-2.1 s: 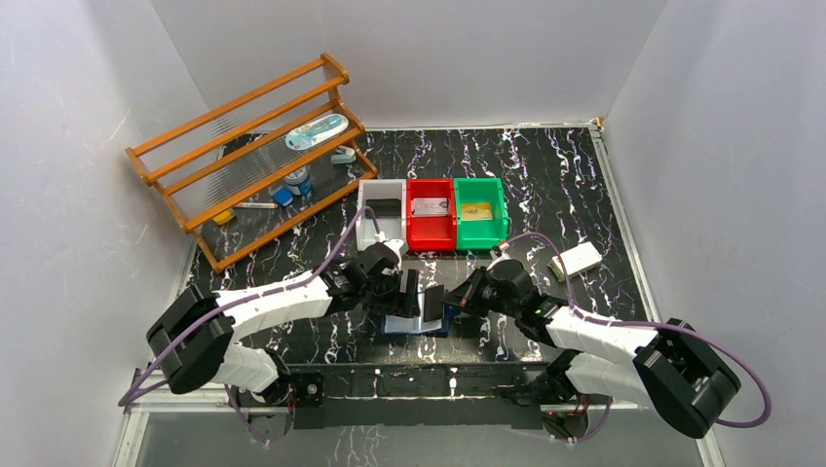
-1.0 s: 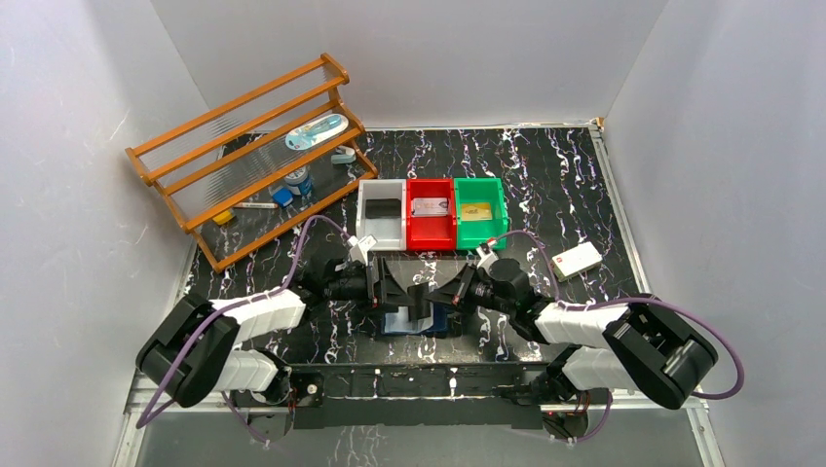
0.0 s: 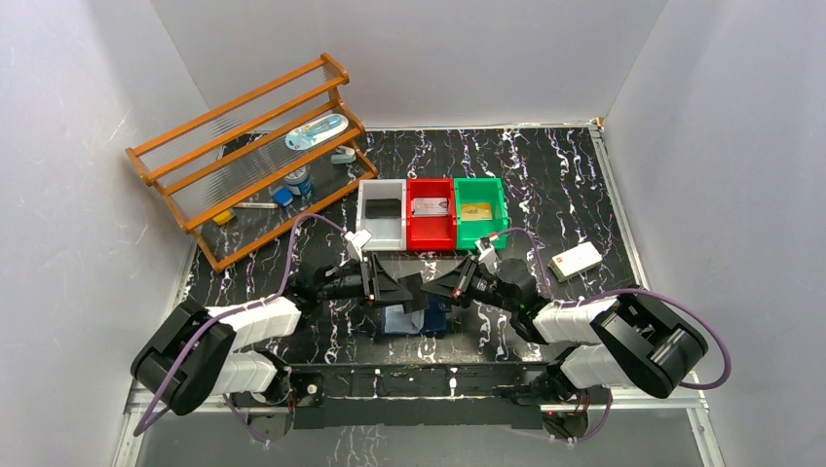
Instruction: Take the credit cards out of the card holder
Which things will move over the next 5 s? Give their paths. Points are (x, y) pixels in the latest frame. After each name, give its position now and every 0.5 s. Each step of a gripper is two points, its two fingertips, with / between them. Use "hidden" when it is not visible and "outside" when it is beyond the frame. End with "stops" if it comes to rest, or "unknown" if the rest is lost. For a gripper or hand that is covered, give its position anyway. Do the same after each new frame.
black credit card: (412, 293) (412, 290) (409, 288) (367, 268) (320, 274) (319, 276) (329, 272) (354, 244) (380, 214) hidden hidden
robot's left gripper: (407, 299)/(412, 295) (406, 292)/(410, 288) (408, 286)/(408, 286) (349, 255)/(351, 255) (313, 272)/(315, 272) (316, 274)/(318, 274) (331, 267)/(333, 267) (357, 236)/(359, 236) (368, 216)/(370, 217) (375, 198)/(376, 200) (380, 198)/(381, 200)
robot's right gripper: (422, 285)/(422, 285) (422, 283)/(422, 283) (420, 281)/(420, 283) (414, 264)/(418, 266) (377, 287)/(385, 287) (390, 299)/(398, 298) (404, 294)/(413, 293) (410, 288)/(419, 288) (422, 276)/(438, 277) (441, 263)/(467, 269) (451, 259)/(477, 268)

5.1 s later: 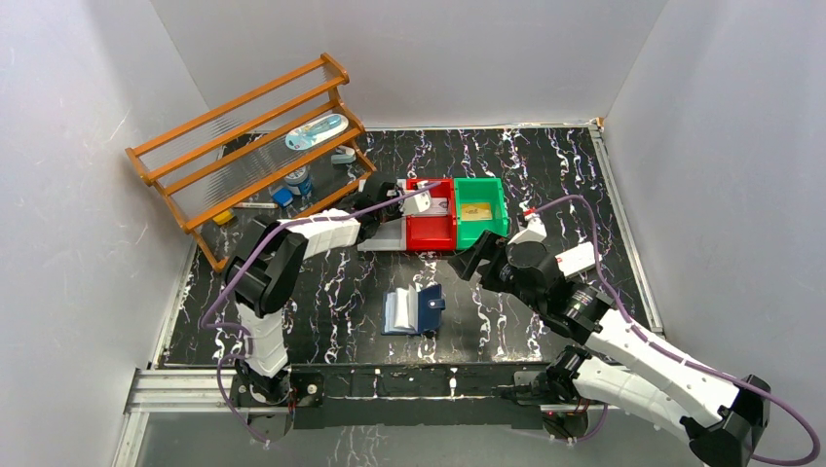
robot's left gripper: (380, 200)/(380, 202) (379, 199)/(381, 203) (376, 197)/(382, 211) (361, 176)/(381, 199) (313, 231)/(353, 233) (291, 257)/(330, 249) (293, 262)/(333, 253) (301, 266)/(340, 259) (344, 285)/(375, 283) (370, 309)/(395, 306) (383, 318)/(395, 316)
robot's right gripper: (451, 259)/(477, 268) (450, 262)/(477, 271) (450, 261)/(477, 271) (443, 267)/(470, 276) (398, 271)/(431, 273) (393, 296)/(425, 293) (394, 306)/(419, 303) (405, 308)/(418, 308) (414, 308)/(423, 312) stops

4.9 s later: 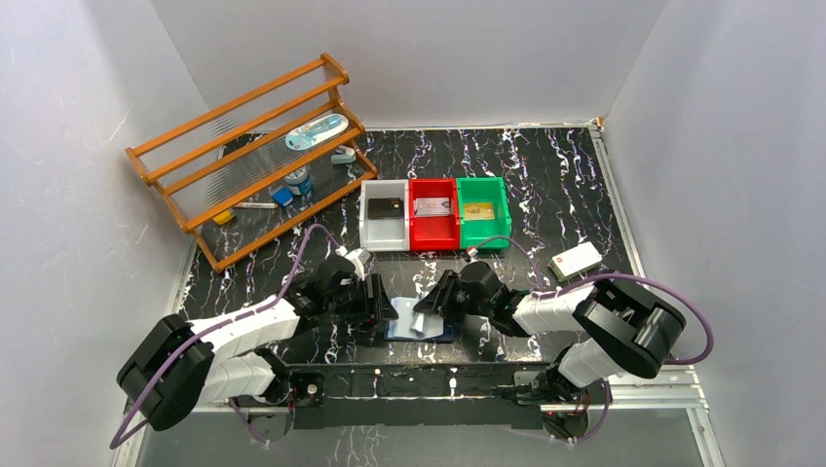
robot's left gripper: (378, 317)/(397, 315) (387, 319)/(396, 317) (397, 312)/(399, 311) (392, 305)/(394, 305) (387, 298)/(389, 298) (386, 302)/(388, 302) stops
robot's right gripper: (415, 307)/(424, 313) (417, 308)/(425, 314) (418, 309)/(425, 315) (412, 300)/(428, 309) (427, 287)/(447, 296) (423, 299)/(439, 306) (422, 306)/(441, 309) (427, 314)/(444, 314) (425, 322)/(442, 321) (430, 306)/(446, 307) (447, 290)/(465, 296)

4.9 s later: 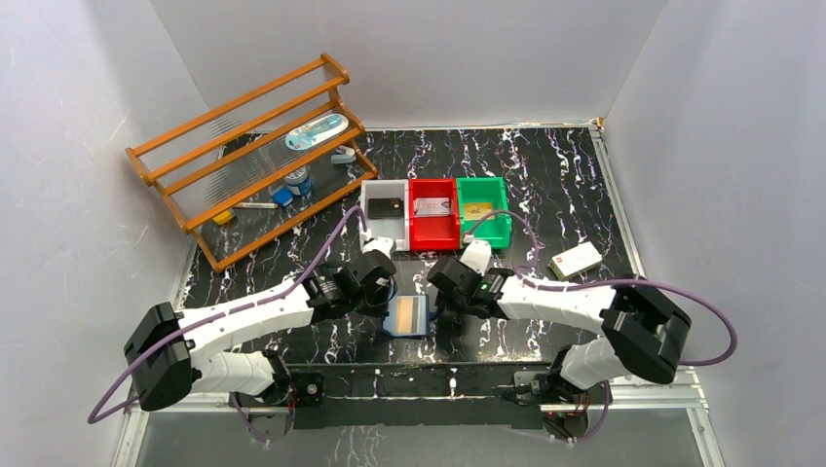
robot's right gripper: (442, 297)/(459, 301) (430, 287)/(447, 291) (396, 310)/(412, 313) (399, 309)/(415, 313) (401, 305)/(419, 310) (404, 307)/(420, 310) (398, 310)/(413, 313) (383, 307)/(398, 310) (400, 300)/(420, 304) stops

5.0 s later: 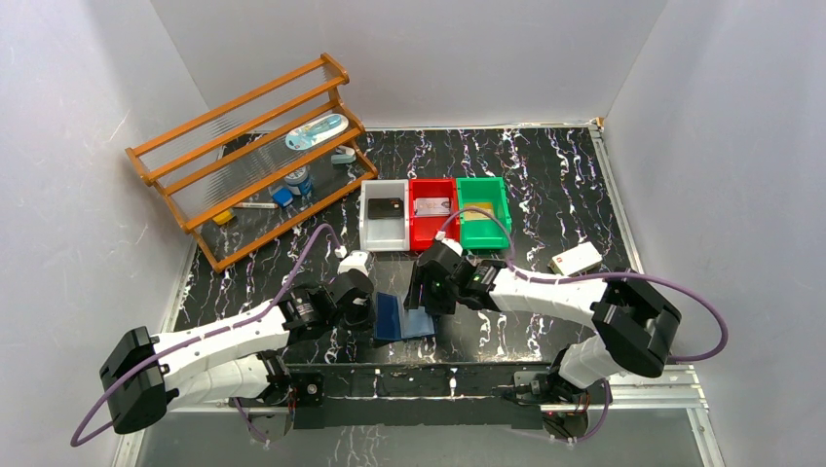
robot's left gripper: (374, 316)/(376, 316) (374, 316)/(376, 316) (374, 316)/(375, 316) (374, 316)/(375, 317) (374, 316)/(375, 317) (374, 317)/(375, 317) (374, 317)/(375, 318) (374, 317)/(375, 317) (373, 318)/(375, 318) (371, 321)/(373, 322) (353, 322)/(371, 322)
robot's right gripper: (405, 305)/(426, 309) (407, 302)/(428, 305) (405, 305)/(426, 308) (406, 300)/(428, 303) (407, 305)/(428, 308) (401, 302)/(421, 305) (396, 303)/(415, 304) (415, 298)/(435, 300) (385, 307)/(404, 308) (390, 317)/(401, 317) (394, 318)/(398, 318)

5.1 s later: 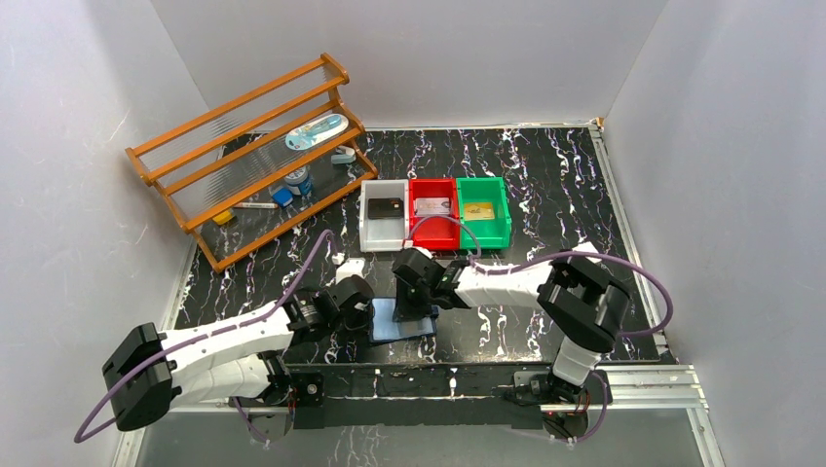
robot's left gripper: (359, 323)/(371, 324) (352, 306)/(378, 306) (362, 308)/(386, 310) (370, 321)/(374, 321) (371, 322)/(373, 322) (373, 322)/(374, 322) (372, 323)/(374, 323) (358, 323)/(369, 323) (366, 300)/(383, 302) (385, 309)/(395, 311) (372, 328)/(379, 328)
robot's right gripper: (394, 318)/(397, 318) (398, 296)/(409, 297) (414, 305)/(430, 307) (413, 313)/(427, 315) (405, 313)/(418, 314) (394, 313)/(410, 314) (376, 319)/(391, 320) (390, 303)/(405, 306) (397, 309)/(408, 311) (411, 300)/(419, 304) (396, 311)/(406, 314)

